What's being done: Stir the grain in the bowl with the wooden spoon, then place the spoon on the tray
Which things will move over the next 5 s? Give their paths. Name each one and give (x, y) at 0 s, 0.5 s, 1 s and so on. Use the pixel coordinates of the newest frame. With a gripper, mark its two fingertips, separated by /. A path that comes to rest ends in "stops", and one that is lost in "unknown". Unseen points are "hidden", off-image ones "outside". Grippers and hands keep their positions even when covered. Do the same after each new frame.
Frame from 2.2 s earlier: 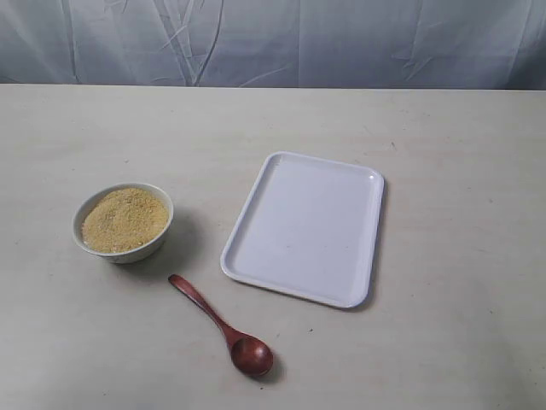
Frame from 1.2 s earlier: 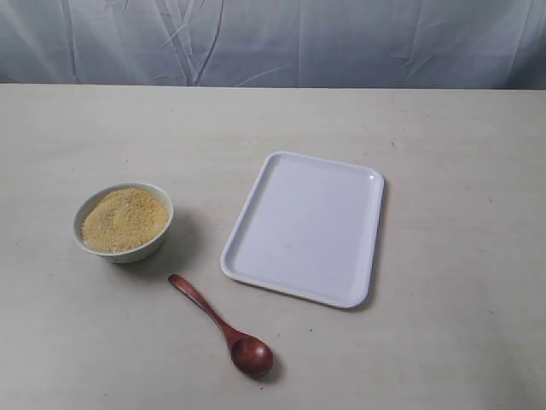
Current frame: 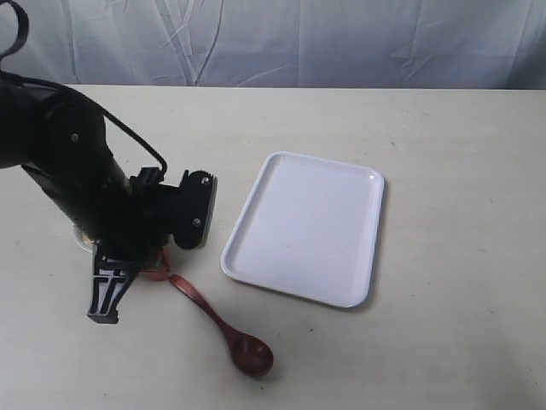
dark red wooden spoon: (227, 331) (229, 330) (230, 330) (210, 289) (168, 228) (107, 196) (102, 209) (99, 215) stops
robot's left gripper: (165, 272)/(163, 277) (204, 273)/(186, 301) (201, 293)/(186, 315) (198, 290)/(189, 303) (101, 200)/(94, 214) (46, 185)/(45, 198) (57, 206)/(56, 218) (50, 193)/(46, 216) (30, 111)/(45, 124) (2, 134)/(4, 133) outside

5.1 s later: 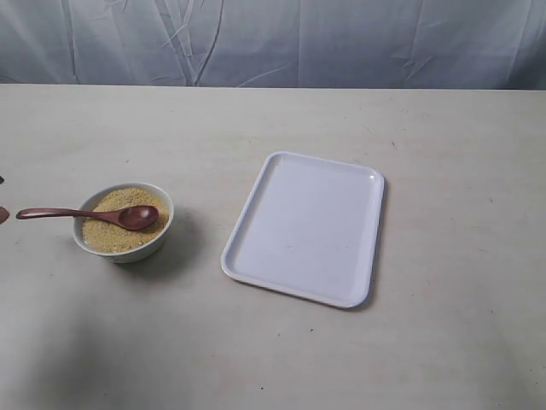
dark red wooden spoon: (99, 215) (99, 215) (99, 215) (99, 215) (99, 215) (100, 221) (107, 201) (113, 159) (97, 166) (96, 177) (97, 180)
robot's left gripper: outside/(3, 202) outside outside (38, 237)/(48, 206) (49, 225)/(59, 191) (56, 212)/(62, 192) (69, 177)/(70, 171) (90, 109)/(93, 104) (68, 87)/(75, 87) (100, 132)/(106, 131) (91, 125)/(97, 125)

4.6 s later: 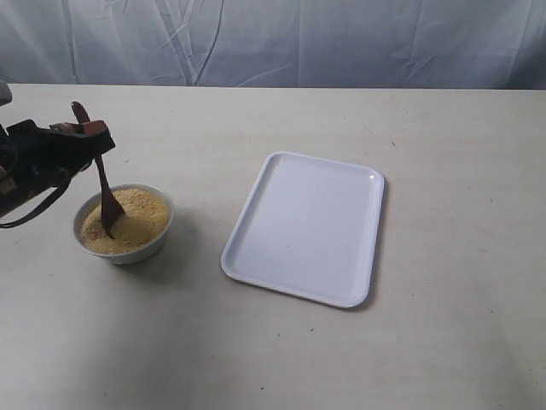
dark red wooden spoon: (102, 176) (96, 181) (85, 157) (96, 175) (91, 166) (86, 144) (168, 147) (255, 182) (291, 216) (294, 235) (293, 237)
robot's left gripper: (102, 128)/(107, 126) (101, 134)/(107, 134) (82, 104)/(88, 102) (108, 133)/(114, 132) (100, 107)/(106, 106) (95, 90)/(102, 90) (183, 90)/(190, 91) (308, 161)/(314, 161) (309, 192)/(315, 193) (305, 192)/(337, 197) (247, 147)/(261, 151)

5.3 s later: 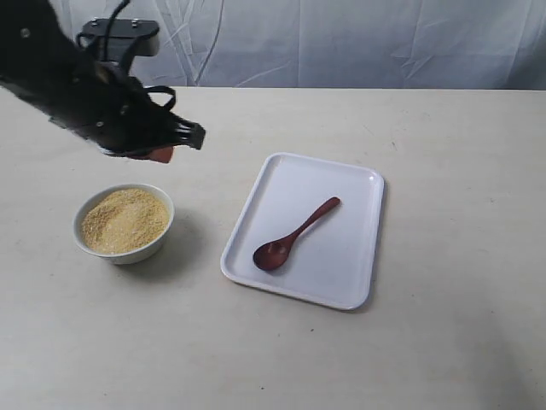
robot's left gripper: (178, 152)/(179, 152) (72, 179)/(73, 179) (44, 158)/(45, 158) (34, 162)/(35, 162) (4, 188)/(5, 188) (7, 199)/(8, 199) outside outside stops

